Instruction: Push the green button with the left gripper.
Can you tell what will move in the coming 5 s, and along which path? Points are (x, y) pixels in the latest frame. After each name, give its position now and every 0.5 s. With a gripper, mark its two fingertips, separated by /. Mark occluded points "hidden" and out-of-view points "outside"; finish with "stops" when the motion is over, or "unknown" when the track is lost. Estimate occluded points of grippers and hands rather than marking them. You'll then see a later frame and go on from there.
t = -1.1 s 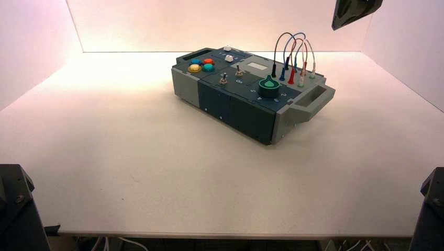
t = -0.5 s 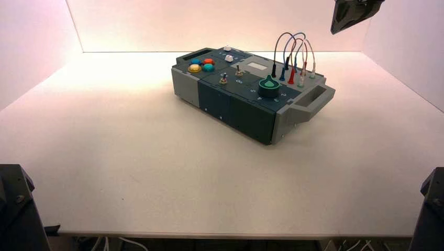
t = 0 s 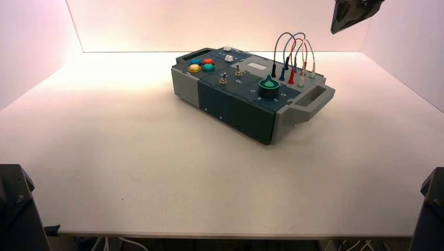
robot's left gripper: outside outside outside (187, 5)/(187, 5) (199, 21)/(199, 21) (201, 32)/(201, 32) (205, 44)/(205, 44) (207, 50)/(207, 50) (208, 60)/(208, 60) (208, 62)/(209, 62) (209, 63)/(209, 63)
robot's right gripper: (337, 26)/(337, 26) (338, 28)/(338, 28) (319, 25)/(319, 25) (313, 24)/(313, 24) (309, 26)/(309, 26) (308, 27)/(308, 27) (298, 29)/(298, 29) stops

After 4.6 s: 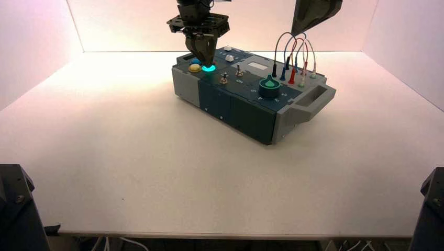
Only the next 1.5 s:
robot's left gripper: (209, 63)/(209, 63) (209, 63)/(209, 63) (205, 44)/(206, 44) (198, 33)/(199, 33)

